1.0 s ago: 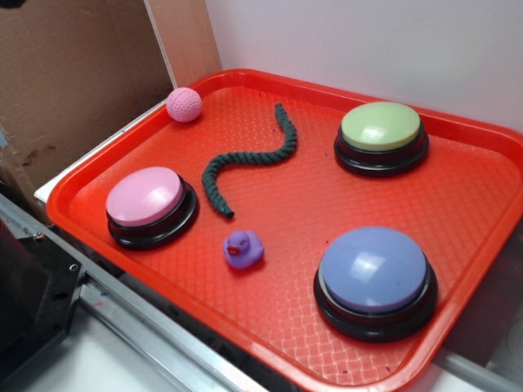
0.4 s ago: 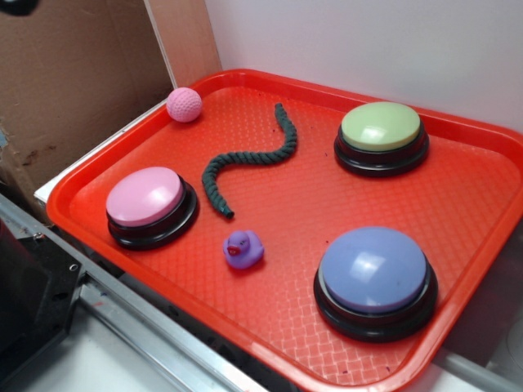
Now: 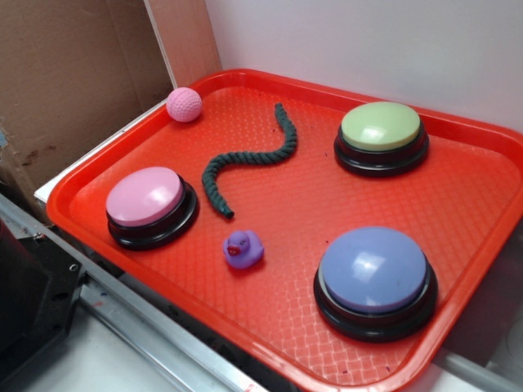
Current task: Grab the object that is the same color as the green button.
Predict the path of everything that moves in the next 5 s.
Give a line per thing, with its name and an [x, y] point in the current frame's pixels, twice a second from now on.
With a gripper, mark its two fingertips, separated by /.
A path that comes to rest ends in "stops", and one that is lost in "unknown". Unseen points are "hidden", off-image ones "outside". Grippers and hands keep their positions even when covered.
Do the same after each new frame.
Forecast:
dark green rope: [250, 158] [250, 158] [250, 158] [250, 158] [250, 158] [250, 158] [249, 161] [248, 165] [247, 168] [241, 158] [227, 129]
robot's right gripper: outside outside outside/[232, 15] [236, 38]/[256, 71] [238, 80]/[260, 113] [236, 107]/[257, 143] [231, 138]/[248, 178] [226, 156]/[243, 190] [228, 168]/[239, 189] [229, 172]/[234, 183] [215, 123]/[221, 132]

